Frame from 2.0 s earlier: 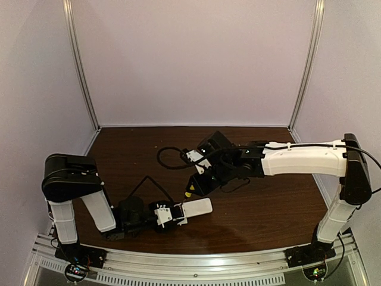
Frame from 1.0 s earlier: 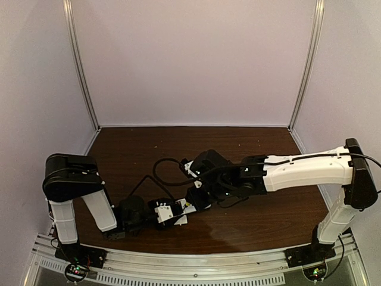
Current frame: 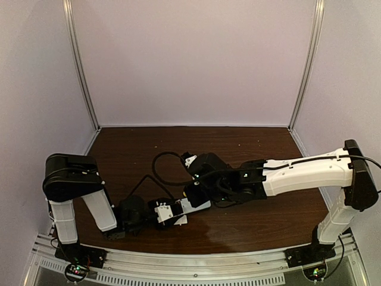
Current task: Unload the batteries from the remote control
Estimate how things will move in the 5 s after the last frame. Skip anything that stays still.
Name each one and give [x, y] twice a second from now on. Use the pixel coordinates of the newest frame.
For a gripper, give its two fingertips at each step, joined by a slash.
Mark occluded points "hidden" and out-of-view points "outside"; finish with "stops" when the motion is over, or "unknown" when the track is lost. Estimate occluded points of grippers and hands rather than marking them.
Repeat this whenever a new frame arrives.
right gripper: [185, 190]/[188, 197] [185, 191]/[188, 197] [183, 191]/[186, 198] [184, 191]/[186, 198] [184, 192]/[186, 199] [184, 193]/[186, 200] [183, 195]/[186, 202] [183, 199]/[186, 206] [183, 203]/[186, 209] [184, 208]/[187, 215] [190, 212]/[192, 219]

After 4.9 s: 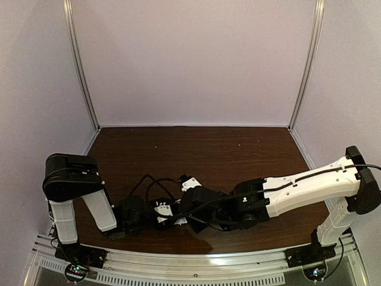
white remote control: hidden [192, 203] [192, 204] [192, 206] [193, 209] [193, 210] [193, 211] [193, 212] [194, 214] stops
yellow-handled screwdriver: hidden hidden hidden hidden [203, 199] [197, 198] [197, 202] [198, 204] [198, 204] [198, 205] [197, 209]
purple battery: hidden [189, 230] [187, 237] [185, 246] [184, 253] stops
left gripper: [179, 201]/[183, 216] [178, 200]/[183, 215] [178, 200]/[183, 216] [179, 201]/[183, 217] [180, 203]/[183, 219] [180, 203]/[183, 219] [180, 204]/[183, 220] [180, 205]/[183, 221] [181, 207]/[183, 223] stops
right gripper: [187, 213]/[189, 220] [198, 208]/[200, 215] [206, 205]/[207, 211] [209, 198]/[210, 205] [206, 195]/[208, 203] [200, 194]/[201, 201] [200, 198]/[201, 205] [201, 200]/[202, 207] [201, 200]/[202, 207] [201, 201]/[202, 208] [200, 205]/[201, 212]

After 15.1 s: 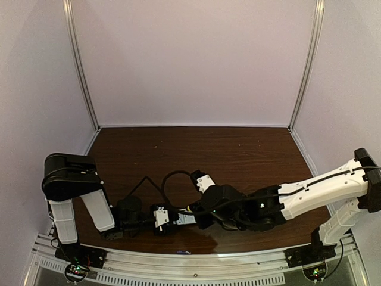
white remote control: [193, 216] [190, 216] [178, 195] [154, 183] [148, 182] stops
yellow-handled screwdriver: [191, 209] [203, 196] [205, 195] [204, 198] [205, 197] [205, 197] [200, 202] [191, 211] [185, 215] [179, 219] [177, 219]
blue battery: [174, 221] hidden [164, 222] [164, 222] [164, 222] [164, 222] [164, 222] [164, 222] hidden hidden hidden
left gripper: [180, 209]/[182, 225] [177, 209]/[179, 225] [165, 193]/[172, 207] [144, 180]/[153, 193] [138, 179]/[149, 193] [138, 179]/[153, 199] [150, 191]/[161, 211] [168, 212]/[171, 233] [170, 218]/[171, 233] [169, 221]/[170, 229] [169, 220]/[170, 223]
right gripper: [192, 205]/[194, 212] [206, 193]/[206, 200] [209, 192]/[208, 200] [207, 195]/[207, 202] [208, 194]/[208, 201] [207, 195]/[207, 202] [203, 199]/[203, 206] [194, 207]/[194, 215] [188, 212]/[188, 219] [183, 216]/[183, 223] [180, 215]/[182, 225]

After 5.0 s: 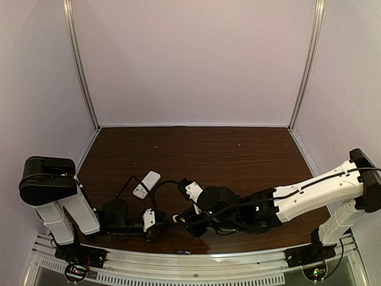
yellow-handled screwdriver: [177, 219] [173, 200] [162, 165] [166, 164] [169, 168] [172, 177] stops
left gripper: [169, 221]/[170, 224] [166, 204]/[168, 206] [158, 171]/[161, 173] [162, 171]/[165, 172] [164, 173]/[168, 176] [161, 170]/[169, 183] [155, 167]/[168, 186] [148, 156]/[166, 177] [110, 134]/[128, 144] [81, 142]/[97, 145] [87, 153]/[102, 155]
right gripper: [180, 216]/[181, 225] [192, 203]/[198, 224] [196, 199]/[206, 220] [197, 200]/[207, 221] [197, 201]/[207, 222] [198, 202]/[207, 223] [203, 196]/[212, 217] [216, 175]/[224, 196] [249, 139]/[254, 159] [263, 134]/[265, 152] [274, 136]/[273, 153]

